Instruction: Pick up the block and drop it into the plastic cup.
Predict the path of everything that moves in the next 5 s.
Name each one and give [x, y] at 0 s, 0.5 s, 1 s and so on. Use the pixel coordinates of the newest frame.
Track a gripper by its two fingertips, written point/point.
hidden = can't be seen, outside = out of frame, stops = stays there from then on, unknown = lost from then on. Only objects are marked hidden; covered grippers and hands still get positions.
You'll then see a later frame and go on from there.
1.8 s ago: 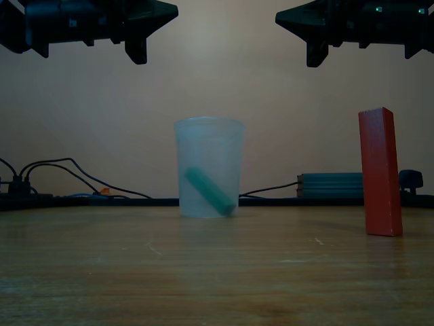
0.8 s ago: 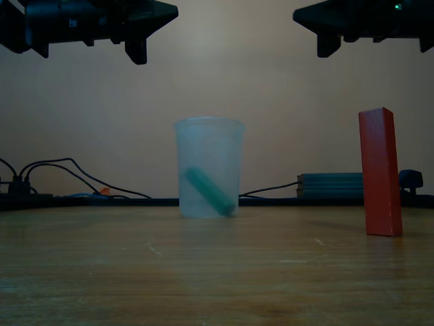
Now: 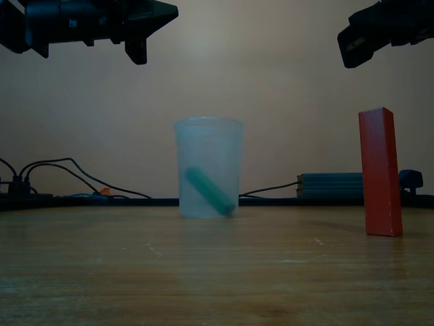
right gripper: [350, 19]/[350, 25] [378, 10]/[354, 35] [386, 19]/[362, 38] [393, 30]/[367, 43] [396, 47]/[367, 55] [400, 63]/[366, 67] [405, 80]/[366, 86] [411, 98]/[366, 110] [412, 110]/[363, 126] [410, 119]/[358, 136] [416, 125]/[357, 142]

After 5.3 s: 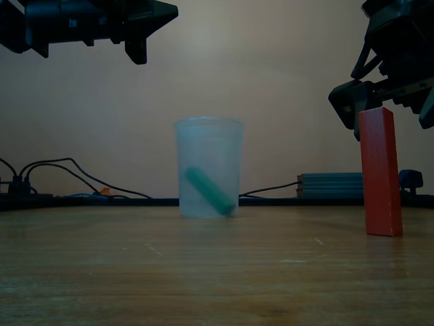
red rectangular block: [380, 172] [380, 172] [380, 172] [381, 172] [373, 160] [344, 123] [293, 73] [263, 77] [234, 81] [216, 101] [216, 145]
right gripper: [424, 127]/[360, 141] [413, 130]/[348, 145] [416, 146]/[345, 161] [403, 150]/[349, 164] [378, 139]/[354, 150] [350, 104]/[334, 115] [294, 60]/[296, 66] [263, 64]/[266, 70] [232, 68]/[235, 74] [213, 67]/[214, 75] [210, 57]/[209, 74]

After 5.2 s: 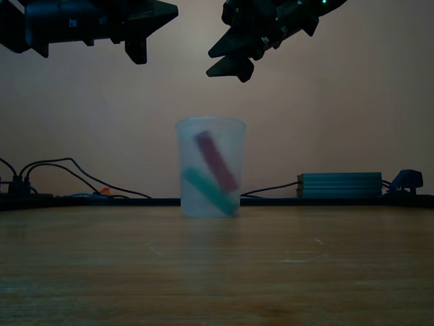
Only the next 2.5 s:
red rectangular block: [216, 162] [211, 170] stops
right gripper: [210, 54]/[207, 73] [225, 44]/[226, 51] [274, 23]/[274, 27] [304, 29]/[304, 33] [309, 30]/[308, 36] [309, 30]/[308, 35]

